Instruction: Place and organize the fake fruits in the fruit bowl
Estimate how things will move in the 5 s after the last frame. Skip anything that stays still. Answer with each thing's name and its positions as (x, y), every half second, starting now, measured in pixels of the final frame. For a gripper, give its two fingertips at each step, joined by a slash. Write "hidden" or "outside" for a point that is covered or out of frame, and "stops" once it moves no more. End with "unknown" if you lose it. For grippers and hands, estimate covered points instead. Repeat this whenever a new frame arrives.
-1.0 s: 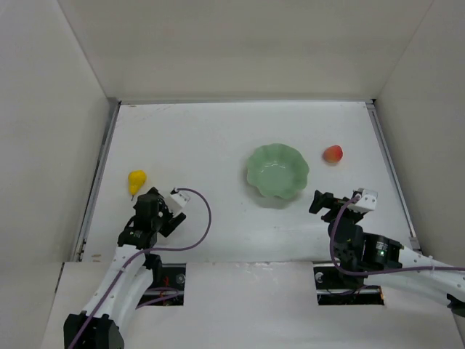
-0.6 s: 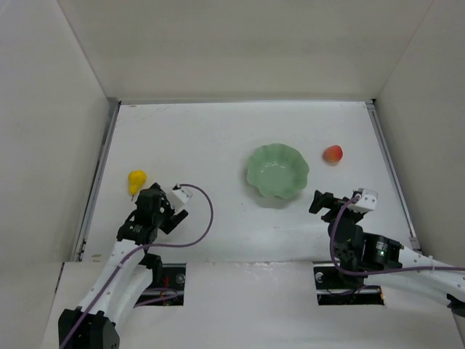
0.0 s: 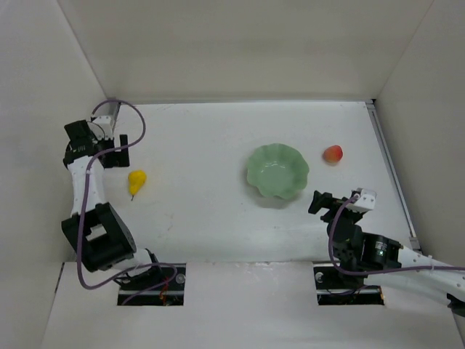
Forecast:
yellow pear: (137, 181) (137, 181) (142, 177) (193, 135) (255, 153) (277, 166) stops
red-orange peach: (333, 154) (333, 154) (333, 154) (333, 154) (333, 154) (333, 154) (333, 154) (333, 154) hidden (278, 178) (272, 182)
robot's left gripper: (101, 160)/(128, 160) (119, 180)/(142, 178) (137, 182)/(145, 183) (172, 145)/(176, 148) (274, 149)/(276, 154) (273, 150)/(284, 171) (196, 110)/(218, 125) (162, 136)/(186, 145) (152, 147)/(176, 153) (145, 146)/(170, 151) (139, 152)/(165, 154)
robot's right gripper: (316, 190)/(343, 196) (316, 190)/(342, 196) (324, 182)/(351, 190) (337, 166)/(362, 176) (350, 158)/(372, 172) (345, 154)/(366, 168) (331, 142)/(351, 155) (328, 153)/(341, 161) (293, 137)/(310, 141) (271, 171)/(294, 174) (330, 154)/(352, 165)

